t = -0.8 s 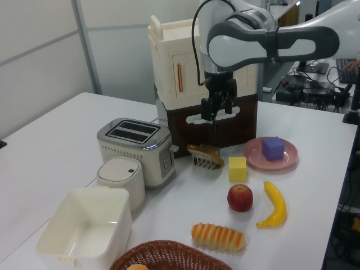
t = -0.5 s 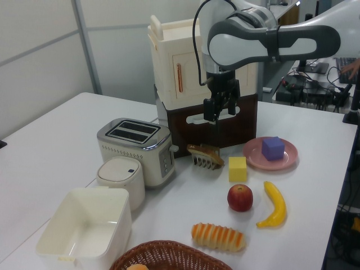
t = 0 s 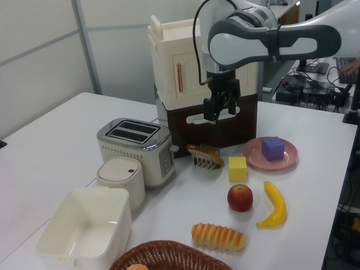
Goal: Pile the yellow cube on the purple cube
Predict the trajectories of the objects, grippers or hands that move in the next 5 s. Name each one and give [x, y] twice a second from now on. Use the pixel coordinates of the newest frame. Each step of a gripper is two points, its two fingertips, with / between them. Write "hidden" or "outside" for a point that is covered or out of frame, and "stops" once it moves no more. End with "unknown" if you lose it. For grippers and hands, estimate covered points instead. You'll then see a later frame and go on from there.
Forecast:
yellow cube: [237, 169] [237, 169] [237, 169] [237, 169] [237, 169] [237, 169] [237, 169] [235, 168] [235, 158] [244, 140] [260, 130]
gripper: [232, 114]/[216, 129] [236, 118]/[216, 131] [254, 132]/[229, 138] [256, 139]/[231, 140] [250, 153]/[226, 155] [251, 155]/[226, 157] [247, 163]/[223, 166] [242, 165]/[228, 168] [240, 155]/[226, 157] [247, 138]/[233, 140] [269, 125]/[255, 127]

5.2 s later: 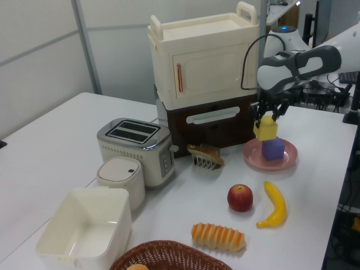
yellow cube: [265, 128] [271, 133] [274, 134] stops
gripper: [273, 125]/[259, 127] [277, 130]/[264, 133] [282, 130]/[268, 133] [281, 131]/[268, 133] [285, 131]/[263, 135] [285, 125]/[262, 130] [273, 112]/[249, 117] [239, 116]/[215, 123] [241, 113]/[225, 127] [231, 106]/[216, 119] [231, 108]/[217, 121]

